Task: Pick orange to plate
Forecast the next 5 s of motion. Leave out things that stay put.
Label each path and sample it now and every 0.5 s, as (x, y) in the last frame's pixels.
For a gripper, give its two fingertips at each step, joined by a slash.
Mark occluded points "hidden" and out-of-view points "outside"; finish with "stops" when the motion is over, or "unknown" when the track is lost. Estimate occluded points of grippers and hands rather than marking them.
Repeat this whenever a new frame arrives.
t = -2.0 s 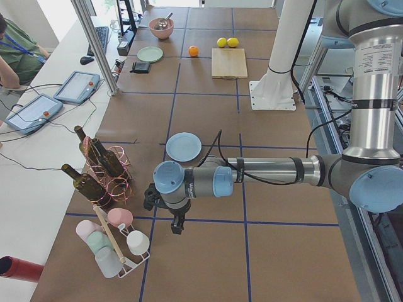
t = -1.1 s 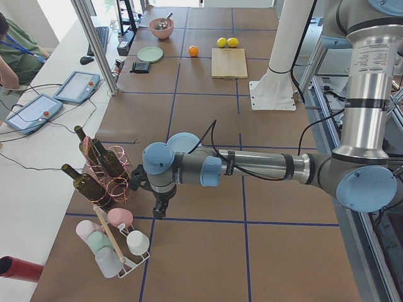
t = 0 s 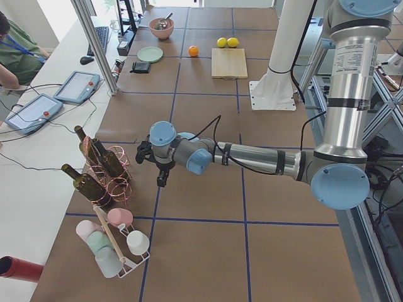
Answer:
light blue plate: (183, 147) (183, 147) (183, 147) (183, 147) (183, 147) (183, 147) (183, 145) (180, 139) (178, 133) (184, 118) (189, 103)
robot's left gripper: (163, 184)/(170, 166) (172, 177)/(176, 160) (176, 173)/(179, 156) (182, 168)/(183, 152) (184, 167)/(184, 153) (183, 166)/(183, 155) (183, 165)/(183, 157) (184, 161)/(184, 160) (178, 146)/(178, 145) (175, 113)/(174, 113) (190, 99)/(190, 98)
robot's right gripper: (195, 2)/outside (195, 2)/outside (194, 3)/outside (194, 4)/(194, 0) (194, 4)/(194, 0) (195, 4)/(194, 0) (195, 4)/(194, 0) (194, 4)/(194, 0) (194, 4)/(193, 0) (193, 8)/(193, 4) (189, 16)/(190, 12)

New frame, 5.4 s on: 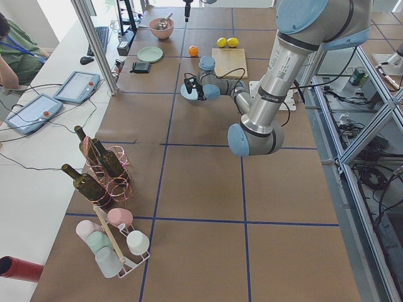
orange: (193, 51) (193, 51) (193, 51) (193, 51) (193, 51) (193, 51) (193, 51) (192, 55) (190, 60) (192, 71) (194, 82)
robot's left gripper: (199, 99)/(199, 99) (198, 102)/(197, 97) (187, 98)/(185, 85) (178, 99)/(177, 85) (177, 100)/(176, 87) (177, 101)/(176, 88) (177, 101)/(176, 87) (174, 106)/(175, 93) (169, 119)/(173, 106) (162, 136)/(169, 123) (162, 142)/(169, 128)
robot's right gripper: (187, 22)/(188, 17) (187, 26)/(188, 21) (188, 37)/(189, 31) (192, 47)/(193, 41) (194, 51)/(194, 44) (193, 54)/(193, 47) (193, 55)/(193, 48) (189, 55)/(189, 49) (188, 63)/(189, 58) (190, 81)/(192, 74) (194, 90)/(195, 83)

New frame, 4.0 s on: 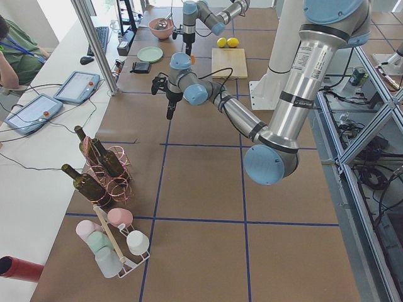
orange: (190, 60) (192, 71) (194, 82) (195, 89) stops
robot's left gripper: (169, 119)/(173, 106) (162, 136)/(169, 123) (162, 142)/(169, 128) (162, 142)/(168, 128) (163, 149)/(171, 135) (158, 181)/(170, 166) (163, 204)/(175, 185) (170, 212)/(180, 191) (176, 221)/(184, 199) (178, 224)/(185, 202) (181, 226)/(187, 203)
robot's right gripper: (188, 63)/(189, 58) (190, 81)/(192, 74) (194, 90)/(195, 83) (194, 93)/(195, 86) (191, 84)/(192, 76) (190, 54)/(190, 47) (189, 26)/(186, 20) (195, 9)/(192, 4) (200, 6)/(198, 2) stops

